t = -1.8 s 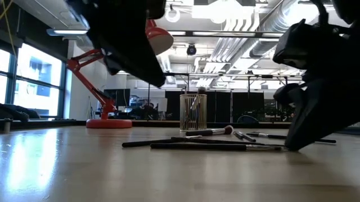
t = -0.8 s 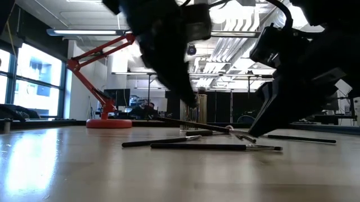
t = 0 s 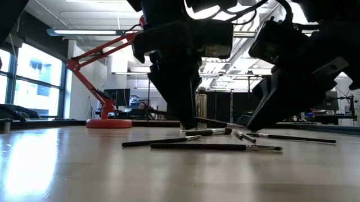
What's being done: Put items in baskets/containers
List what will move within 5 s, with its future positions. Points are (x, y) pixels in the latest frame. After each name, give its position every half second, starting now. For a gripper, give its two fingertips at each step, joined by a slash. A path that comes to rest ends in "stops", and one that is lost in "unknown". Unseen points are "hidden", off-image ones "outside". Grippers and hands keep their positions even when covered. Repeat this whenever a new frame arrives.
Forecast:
black makeup brush with silver ferrule: (202, 120) (207, 116) (210, 113) (209, 104) (180, 105) (177, 55) (181, 5) hidden hidden hidden (204, 13)
robot's left gripper: (193, 129)/(190, 130) (188, 136)/(187, 137) (188, 137)/(188, 137) (193, 134)/(193, 134) (171, 128)/(171, 128) (171, 63)/(171, 63) (195, 9)/(195, 9) (207, 2)/(208, 2) (217, 2)/(217, 2) (217, 3)/(217, 2) (208, 31)/(211, 18)
robot's right gripper: (249, 125)/(249, 125) (259, 119)/(259, 119) (261, 119)/(261, 119) (274, 91)/(274, 91) (307, 96)/(298, 106) (259, 63)/(261, 73) outside/(206, 9) outside outside outside (204, 2)/(204, 4)

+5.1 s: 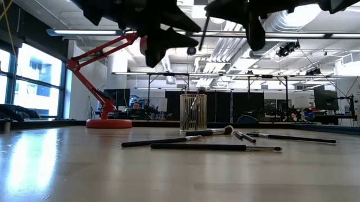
black makeup brush with silver ferrule: (206, 24) (207, 55) (201, 68) (197, 94) (195, 105) (195, 109) stops
robot's left gripper: (199, 41)/(202, 29) (177, 68)/(180, 61) (174, 77)/(178, 71) (173, 78)/(177, 73) (172, 78)/(176, 74) (173, 76)/(177, 73) (165, 79)/(170, 73) (127, 87)/(132, 80) (105, 89)/(110, 79) (108, 86)/(112, 77) (110, 84)/(115, 74)
robot's right gripper: (205, 10)/(205, 11) (205, 41)/(205, 42) (199, 55)/(199, 55) (194, 83)/(196, 83) (197, 66)/(200, 69) (220, 70)/(220, 70) (228, 80)/(228, 81) (221, 100)/(221, 100) (213, 125)/(209, 121) (206, 130)/(201, 126) (200, 133)/(195, 130)

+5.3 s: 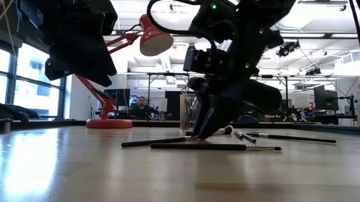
black makeup brush with pale bristles: (161, 141) (160, 136) (157, 128) (153, 130) (151, 128) (147, 129) (144, 130) (141, 131) (131, 106) (126, 86) (127, 72)
robot's left gripper: (110, 84)/(115, 74) (111, 84)/(115, 74) (121, 90)/(124, 82) (129, 83)/(127, 73) (130, 118)/(126, 116) (128, 139)/(125, 141) (124, 139)/(124, 139) (108, 142)/(108, 142) (95, 135)/(95, 135) (127, 87)/(127, 86) (137, 71)/(137, 70)
robot's right gripper: (203, 138)/(198, 135) (206, 143)/(205, 142) (200, 136)/(200, 136) (199, 135)/(199, 135) (195, 132)/(195, 132) (195, 132)/(195, 132) (193, 131)/(193, 131) (221, 137)/(219, 137) (233, 134)/(232, 134) (153, 74)/(160, 83) (136, 44)/(143, 57)

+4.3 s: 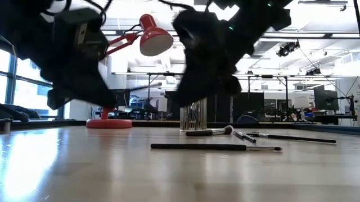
black makeup brush with pale bristles: (125, 91) (127, 77) (128, 63) (130, 59) (135, 60) (141, 63) (145, 66) (145, 68) (144, 72) (151, 77) (168, 79)
robot's left gripper: (115, 106)/(115, 106) (136, 72)/(136, 71) (138, 69)/(138, 68) (139, 66)/(140, 66) (143, 76)/(147, 68) (150, 77)/(154, 69) (150, 75)/(154, 68) (152, 72)/(153, 71) (151, 73)/(152, 72) (154, 77)/(154, 77) (183, 62)/(183, 62)
robot's right gripper: (176, 99)/(182, 104) (138, 47)/(145, 61) (140, 51)/(147, 63) (144, 51)/(146, 54) (142, 54)/(143, 56) (142, 56)/(143, 58) (144, 60)/(145, 61) (144, 60)/(145, 61) (139, 52)/(145, 62) (196, 63)/(203, 73) (254, 79)/(254, 79)

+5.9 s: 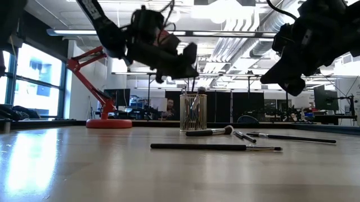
black makeup brush with pale bristles: (195, 75) (196, 87) (197, 99) (197, 106) stops
robot's left gripper: (198, 74)/(199, 74) (200, 86)/(203, 85) (199, 86)/(204, 85) (209, 68)/(214, 67) (225, 49)/(230, 47) (182, 75)/(186, 74) (141, 99)/(141, 99) (130, 92)/(130, 92) (132, 90)/(132, 90) stops
robot's right gripper: (261, 80)/(261, 80) (260, 82)/(260, 82) (259, 82)/(259, 82) (259, 82)/(259, 82) (259, 84)/(259, 84) (256, 86)/(256, 86) (246, 71)/(246, 71) (270, 99)/(270, 99) (279, 120)/(279, 120) (277, 124)/(277, 124) (276, 124)/(276, 124)

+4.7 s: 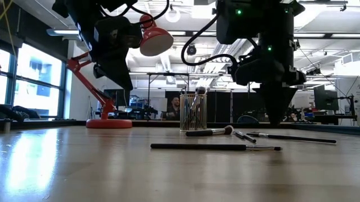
slim black makeup brush with dark bristles: (291, 138) (291, 138) (291, 138) (287, 136) (282, 135) (284, 139) stops
small silvery pink brush: (246, 137) (244, 136) (242, 134) (241, 134) (240, 135) stops
short silver brush: (238, 135) (236, 135) (233, 135) (227, 134) (221, 134) stops
robot's left gripper: (132, 90)/(132, 90) (132, 90)/(132, 90) (132, 90)/(132, 90) (140, 84)/(140, 84) (140, 84)/(140, 84) (141, 84)/(141, 84) (141, 84)/(141, 84) (149, 78)/(149, 78) stops
robot's right gripper: (277, 124)/(277, 124) (275, 124)/(275, 124) (284, 143)/(289, 141) (278, 142)/(279, 142) (269, 118)/(269, 118) (265, 110)/(265, 110) (265, 110)/(265, 110) (246, 103)/(246, 104) (219, 91)/(224, 96) (221, 99)/(226, 101) (223, 117)/(234, 120)

